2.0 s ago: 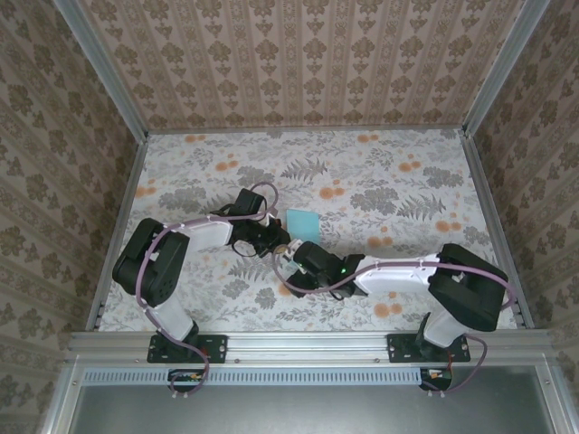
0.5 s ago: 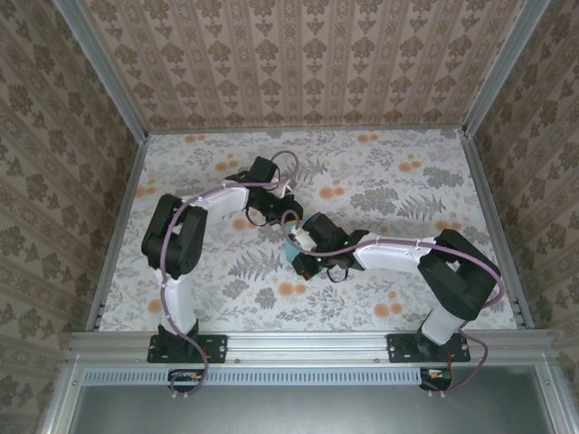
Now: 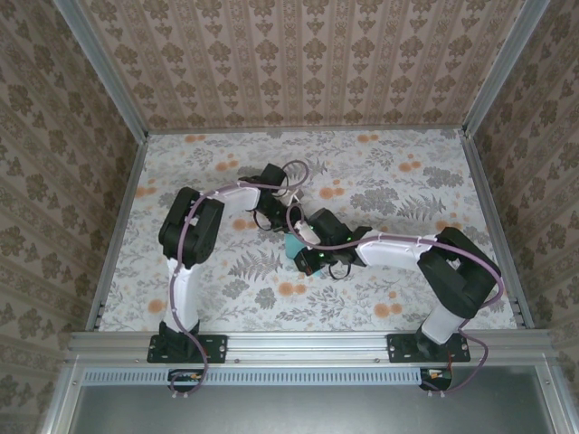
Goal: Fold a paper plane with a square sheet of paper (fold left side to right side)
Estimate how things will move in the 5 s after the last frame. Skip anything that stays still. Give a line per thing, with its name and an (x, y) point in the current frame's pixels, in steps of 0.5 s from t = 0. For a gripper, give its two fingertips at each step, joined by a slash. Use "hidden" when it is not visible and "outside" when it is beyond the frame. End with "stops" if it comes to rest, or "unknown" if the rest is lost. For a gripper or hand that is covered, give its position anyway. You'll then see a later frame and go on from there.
robot's left gripper: (305, 232)/(306, 231) (305, 235)/(305, 235) (305, 235)/(305, 235) (305, 235)/(306, 235) (305, 235)/(306, 235) (305, 235)/(306, 235) (305, 235)/(306, 235) (305, 235)/(306, 235) (305, 235)/(308, 234) (293, 219)/(298, 218) (299, 238)/(302, 237)
robot's right gripper: (297, 264)/(297, 264) (308, 252)/(309, 252) (315, 251)/(315, 251) stops

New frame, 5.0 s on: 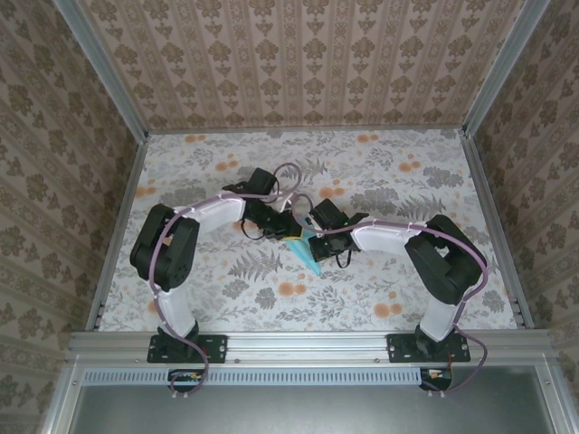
robot's left gripper: (299, 238)/(302, 237) (302, 250)/(304, 249) (298, 253)/(301, 253) stops
robot's right gripper: (316, 251)/(316, 251) (316, 251)/(316, 251) (316, 251)/(316, 251) (315, 251)/(319, 249) (314, 249)/(318, 249) (305, 264)/(306, 264) (307, 264)/(307, 264) (310, 266)/(310, 266) (311, 268)/(312, 268) (315, 273)/(315, 273) (320, 277)/(320, 277)

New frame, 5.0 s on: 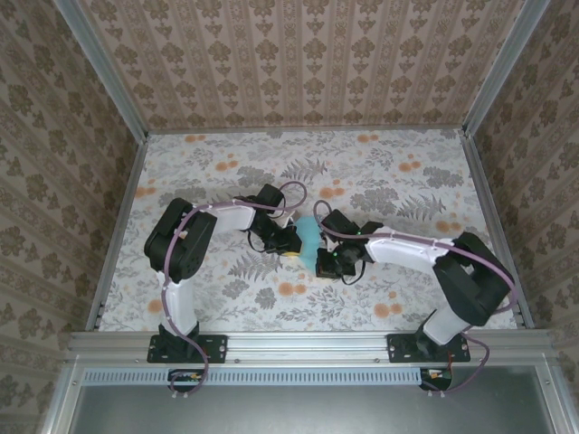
robot's left gripper: (297, 254)/(299, 254) (297, 254)/(299, 254) (294, 250)/(297, 250) (303, 256)/(305, 256) (304, 262)/(305, 262) (303, 261)/(305, 261) (303, 261)/(304, 261) (297, 256)/(298, 256) (288, 250)/(289, 250) (283, 244)/(284, 244) (272, 234)/(279, 233)

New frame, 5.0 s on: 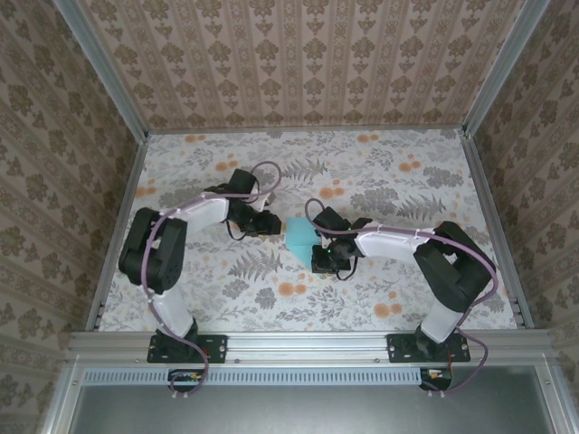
robot's left gripper: (272, 234)/(279, 233) (263, 246)/(276, 241) (272, 247)/(284, 240) (283, 247)/(294, 241) (294, 239)/(299, 236) (295, 238)/(299, 235) (295, 236)/(300, 234) (295, 236)/(300, 233) (283, 231)/(293, 225) (292, 243)/(298, 240) (296, 243)/(303, 239)
robot's right gripper: (316, 270)/(318, 271) (314, 247)/(326, 245) (314, 245)/(316, 245) (318, 244)/(318, 244) (318, 242)/(323, 241) (316, 247)/(329, 242) (306, 261)/(318, 255) (308, 260)/(315, 256) (309, 258)/(309, 258) stops

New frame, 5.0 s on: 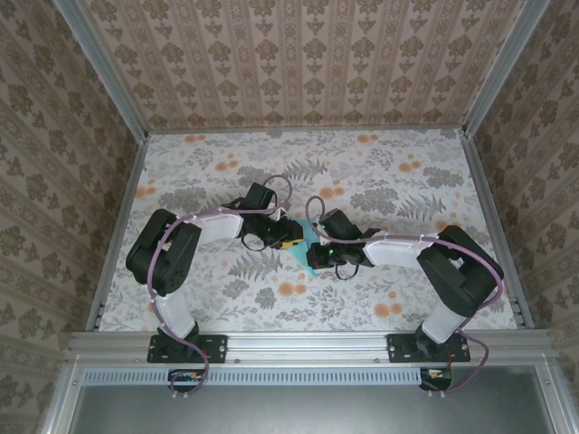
robot's right gripper: (308, 260)/(309, 260) (308, 259)/(309, 259) (309, 262)/(314, 261) (304, 266)/(313, 263) (310, 271)/(315, 269) (310, 272)/(315, 271) (311, 275)/(316, 273) (314, 276)/(317, 274) (315, 277)/(317, 277) (314, 267)/(325, 264) (311, 253)/(319, 254)

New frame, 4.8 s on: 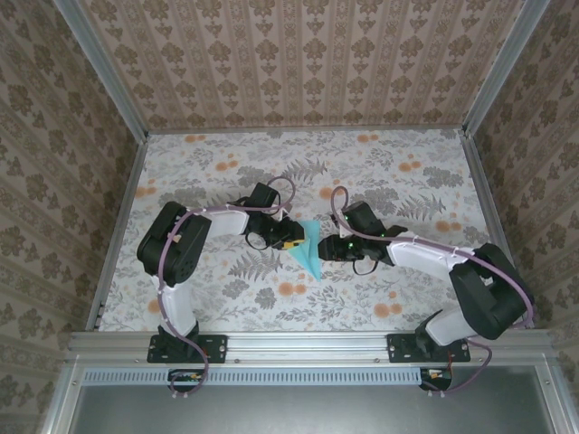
robot's left gripper: (297, 244)/(304, 241) (298, 243)/(304, 239) (297, 243)/(304, 240) (297, 243)/(304, 240) (297, 243)/(304, 240) (297, 243)/(304, 239) (297, 243)/(304, 240) (297, 243)/(304, 240) (300, 226)/(307, 223) (309, 232)/(314, 230) (308, 237)/(312, 235)
robot's right gripper: (319, 253)/(328, 253) (306, 250)/(314, 251) (308, 249)/(310, 250) (308, 252)/(311, 252) (314, 252)/(315, 252) stops

